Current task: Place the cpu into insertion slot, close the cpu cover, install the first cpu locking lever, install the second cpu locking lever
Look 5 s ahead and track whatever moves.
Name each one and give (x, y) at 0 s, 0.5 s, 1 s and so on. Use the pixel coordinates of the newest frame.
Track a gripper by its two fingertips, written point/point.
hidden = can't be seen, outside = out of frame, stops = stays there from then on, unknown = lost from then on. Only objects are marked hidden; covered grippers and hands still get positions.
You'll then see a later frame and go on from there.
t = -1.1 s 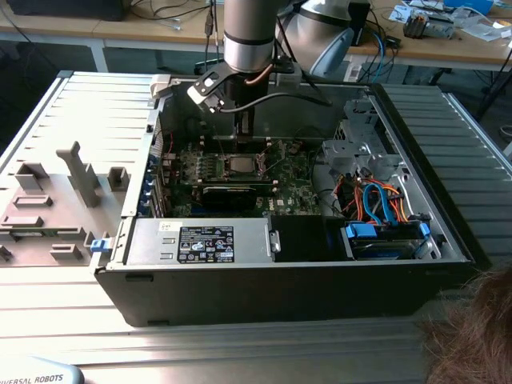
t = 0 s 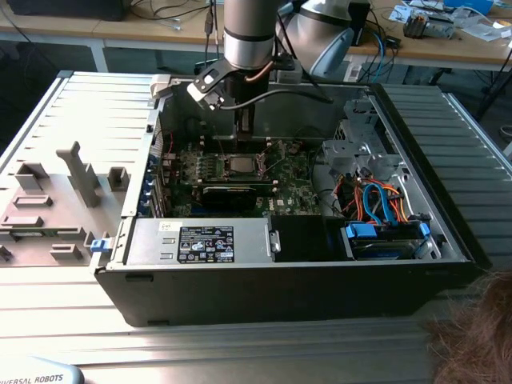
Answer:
gripper: (243, 148)/(243, 147) (243, 146)/(243, 146) (243, 145)/(243, 145) (243, 145)/(243, 144) (243, 143)/(243, 143) (243, 141)/(243, 140) (243, 138)/(243, 138) (244, 135)/(243, 134) stops

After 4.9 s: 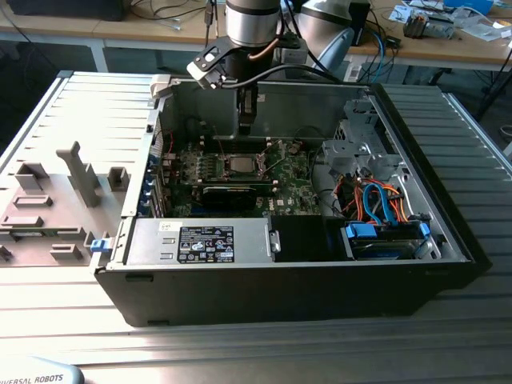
gripper: (244, 134)/(244, 134) (247, 134)/(247, 134) (248, 134)/(248, 134) (250, 134)/(250, 134) (252, 134)/(252, 134) (253, 134)/(253, 134) (254, 134)/(254, 134) (255, 134)/(255, 134) (257, 134)/(257, 134) stops

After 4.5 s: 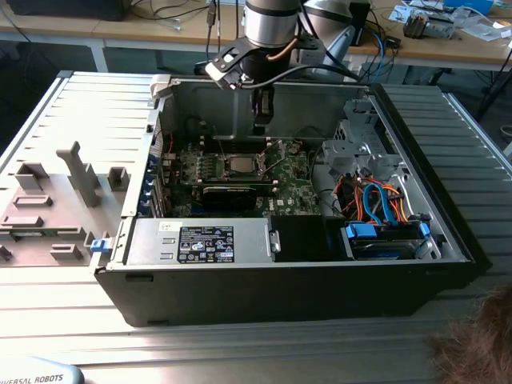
gripper: (258, 134)/(258, 134) (260, 134)/(260, 134) (262, 134)/(262, 134) (264, 134)/(264, 134) (265, 134)/(265, 134) (267, 134)/(267, 134) (269, 134)/(269, 134) (270, 134)/(270, 134) stops

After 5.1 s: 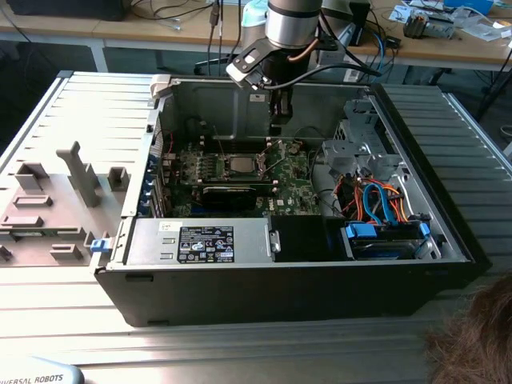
gripper: (274, 134)/(274, 134) (276, 134)/(276, 134) (277, 134)/(277, 134) (279, 134)/(279, 134) (280, 135)/(280, 134) (281, 135)/(281, 134) (283, 135)/(283, 134) (284, 135)/(284, 134) (285, 135)/(285, 134) stops

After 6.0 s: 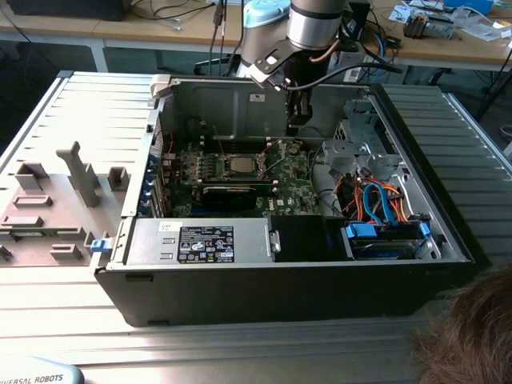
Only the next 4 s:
gripper: (291, 135)/(291, 134) (293, 135)/(293, 134) (294, 135)/(294, 134) (295, 135)/(295, 134) (296, 135)/(296, 134) (298, 135)/(298, 134) (299, 135)/(299, 134) stops

